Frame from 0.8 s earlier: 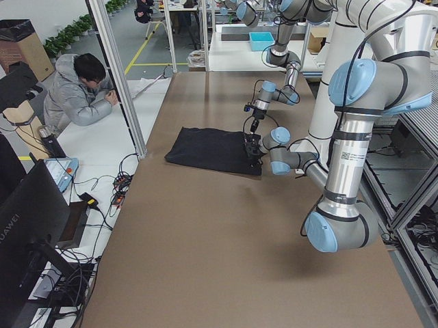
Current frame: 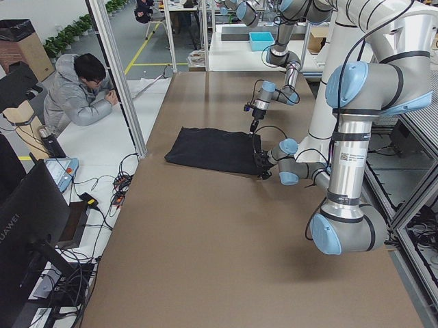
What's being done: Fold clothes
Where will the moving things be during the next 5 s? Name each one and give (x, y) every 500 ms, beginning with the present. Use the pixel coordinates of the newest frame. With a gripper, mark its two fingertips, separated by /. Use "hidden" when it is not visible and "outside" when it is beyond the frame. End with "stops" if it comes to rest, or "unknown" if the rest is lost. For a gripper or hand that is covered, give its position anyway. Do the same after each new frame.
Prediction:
left gripper: (259, 179)/(261, 175) (259, 176)/(261, 173) (260, 172)/(262, 170) (263, 161)/(264, 160) (254, 153)/(255, 152) (243, 145)/(245, 143) (231, 140)/(233, 139) (217, 144)/(219, 142) (208, 148)/(210, 146) (202, 149)/(204, 148) (196, 151)/(198, 150)
right gripper: (250, 133)/(253, 134) (250, 133)/(252, 134) (251, 133)/(252, 134) (256, 129)/(257, 129) (248, 124)/(249, 125) (239, 120)/(240, 120) (230, 117)/(231, 118) (222, 118)/(223, 119) (217, 119)/(218, 120) (214, 119)/(216, 119) (212, 118)/(213, 119)

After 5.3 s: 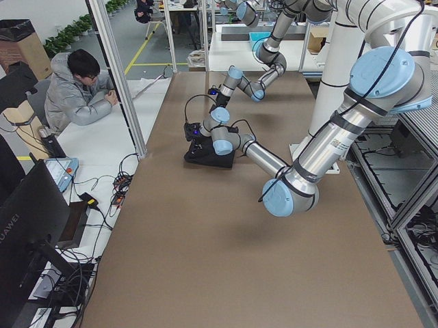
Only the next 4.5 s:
left gripper: (192, 152)/(194, 151) (187, 156)/(189, 155) (183, 159)/(186, 158) (183, 159)/(186, 157) (183, 158)/(187, 157) (183, 158)/(186, 157) (181, 162)/(184, 161) (169, 194)/(172, 194) (157, 225)/(161, 226) (151, 242)/(155, 244)
right gripper: (210, 118)/(211, 118) (213, 126)/(215, 126) (214, 130)/(216, 131) (209, 128)/(211, 129) (204, 126)/(207, 127) (198, 122)/(201, 123) (191, 112)/(194, 114) (198, 99)/(201, 99) (205, 85)/(207, 85) (208, 78)/(211, 77)

